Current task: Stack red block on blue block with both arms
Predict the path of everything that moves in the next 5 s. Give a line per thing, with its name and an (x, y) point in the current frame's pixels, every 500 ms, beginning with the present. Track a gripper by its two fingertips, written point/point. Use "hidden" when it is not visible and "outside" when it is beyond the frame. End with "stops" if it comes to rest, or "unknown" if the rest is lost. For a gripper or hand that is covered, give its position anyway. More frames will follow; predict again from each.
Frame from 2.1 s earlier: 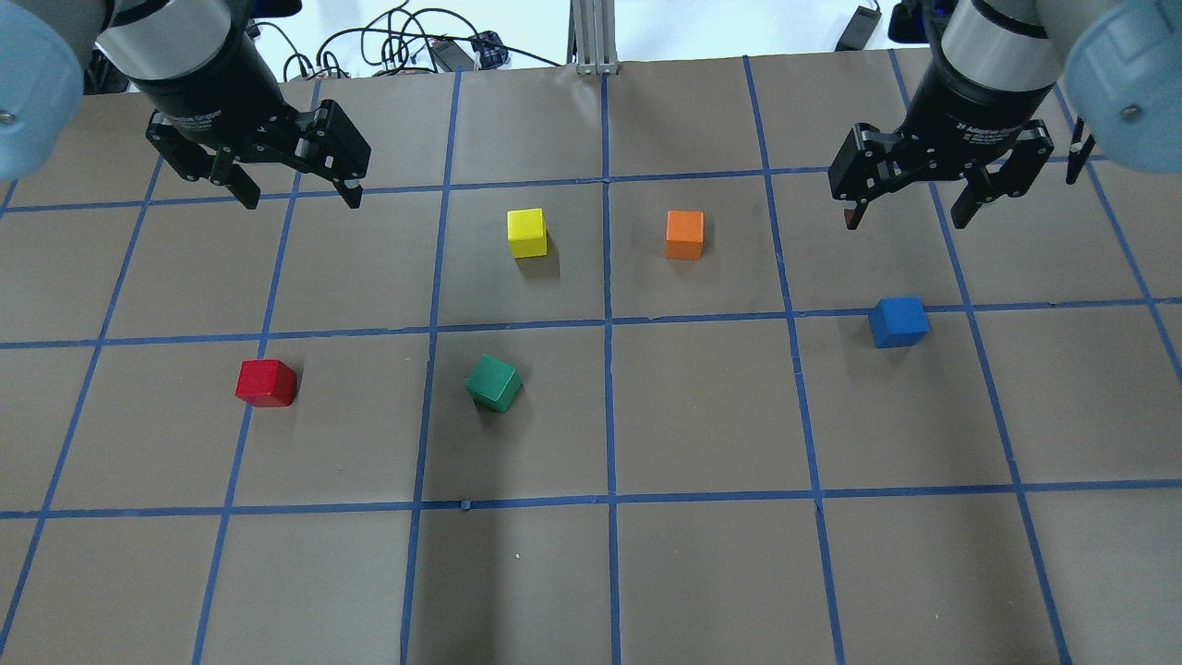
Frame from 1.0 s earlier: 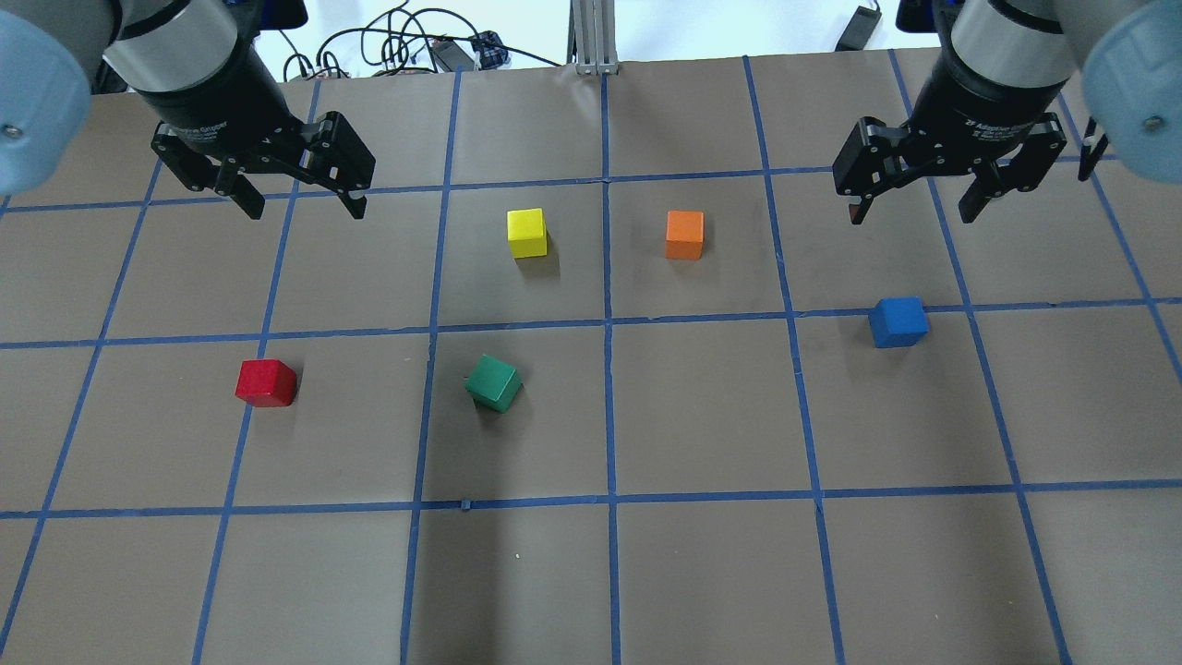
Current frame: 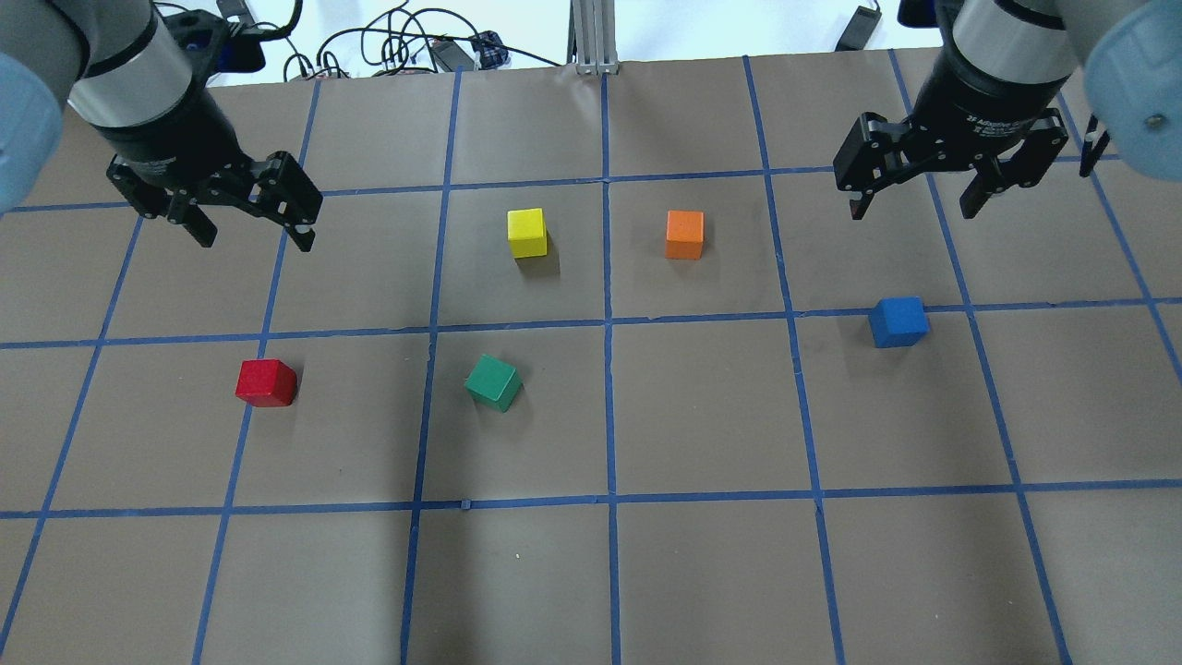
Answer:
red block: (266, 382) (266, 382) (266, 382) (266, 382) (266, 382) (274, 364) (362, 266) (490, 257) (583, 278) (600, 297) (606, 296)
robot's left gripper: (217, 241)/(306, 244) (193, 293)/(270, 297) (227, 352)/(294, 360) (230, 376)/(293, 382) (240, 380)/(293, 385) (258, 367)/(295, 371) (339, 262)/(379, 265) (496, 240)/(535, 239) (570, 286)/(608, 284) (579, 295)/(619, 293) (518, 241)/(583, 235)
robot's right gripper: (859, 212)/(960, 210) (859, 209)/(960, 208) (859, 203)/(960, 201) (858, 202)/(960, 201) (858, 203)/(959, 201) (858, 203)/(959, 202) (858, 203)/(959, 202) (858, 203)/(959, 202) (858, 203)/(960, 202) (861, 198)/(963, 196) (858, 182)/(959, 182)

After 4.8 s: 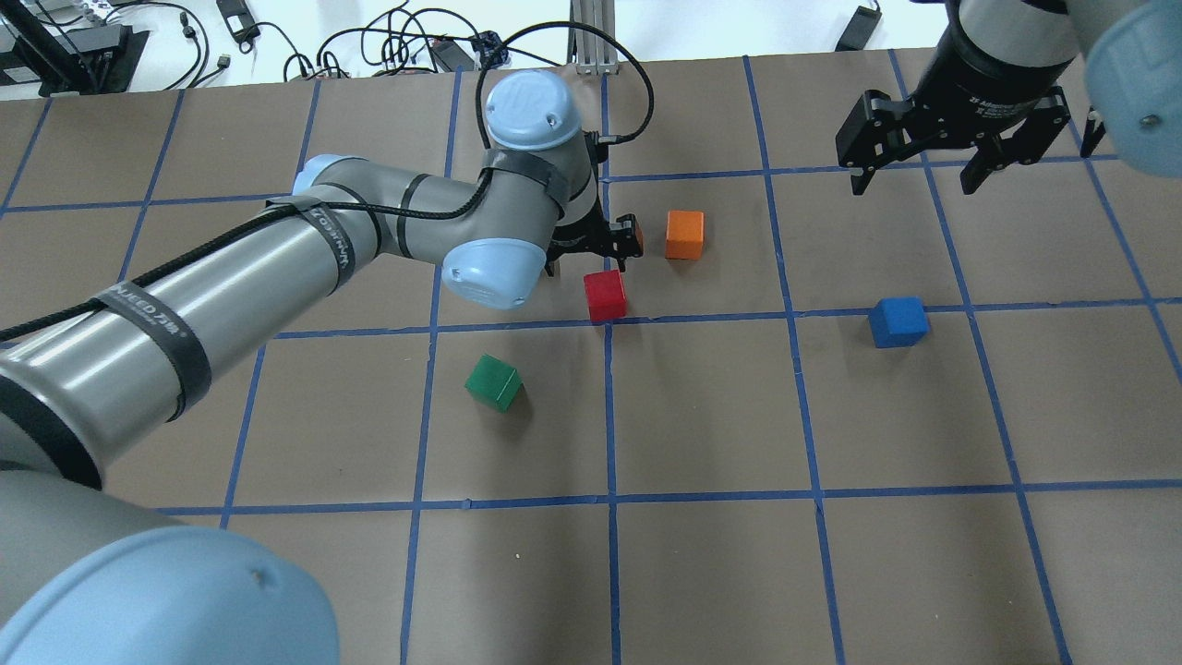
red block: (606, 296) (606, 296) (606, 296) (606, 296) (606, 296) (606, 296) (606, 296) (610, 296) (618, 279) (715, 248) (802, 248)
robot's left gripper: (552, 266)/(615, 261) (421, 213)/(491, 209) (295, 186)/(382, 187) (265, 198)/(360, 200) (263, 205)/(358, 208) (268, 213)/(362, 216) (269, 223)/(363, 226) (269, 223)/(363, 226) (268, 222)/(363, 225) (268, 221)/(363, 224) (267, 210)/(361, 213)
robot's right gripper: (860, 186)/(961, 186) (847, 187)/(944, 187) (782, 193)/(868, 196) (664, 215)/(740, 210) (617, 252)/(687, 247) (593, 274)/(661, 271) (584, 296)/(648, 292) (589, 301)/(636, 299) (597, 292)/(634, 290) (678, 253)/(720, 254) (807, 231)/(851, 234)

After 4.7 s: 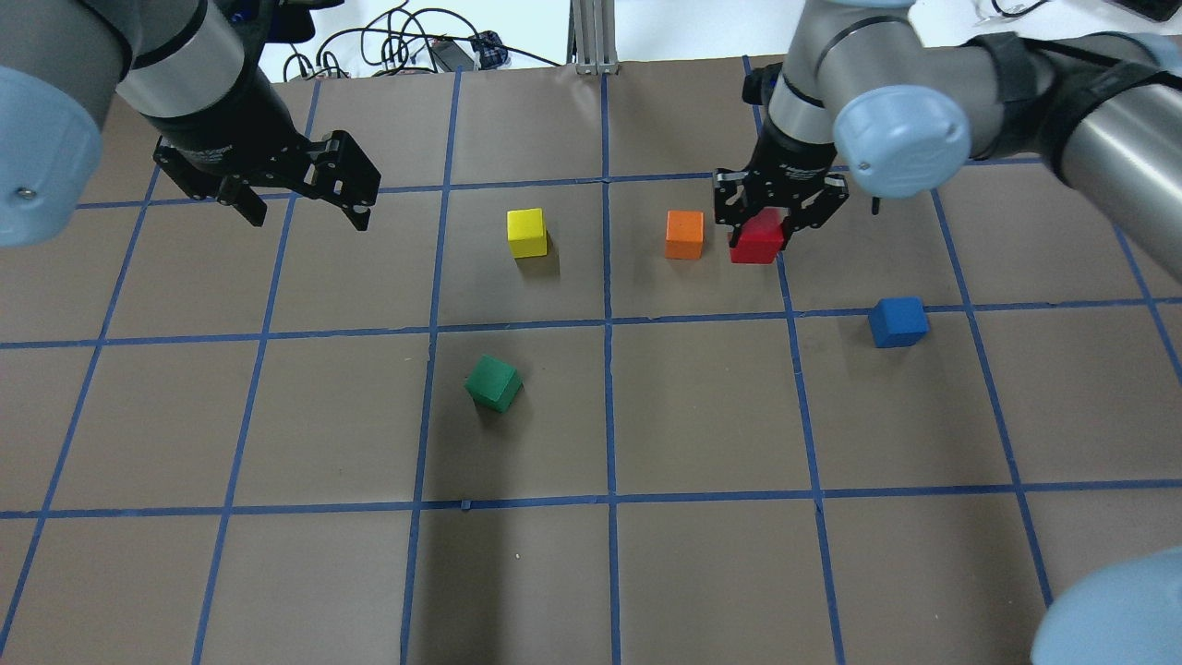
red block: (757, 236) (826, 254) (894, 272) (920, 288) (919, 297) (917, 302) stops
robot's left gripper: (267, 218)/(362, 221) (265, 203)/(359, 205) (274, 205)/(367, 206) (293, 208)/(383, 208) (290, 206)/(381, 206) (279, 205)/(372, 206) stops
robot's right gripper: (732, 242)/(774, 244) (828, 239)/(872, 242) (875, 273)/(918, 274) (905, 293)/(947, 292) (901, 302)/(942, 300) (898, 308)/(939, 306) (897, 313)/(938, 311) (895, 313)/(941, 311) (891, 300)/(961, 297) (918, 245)/(998, 245) (887, 205)/(978, 207)

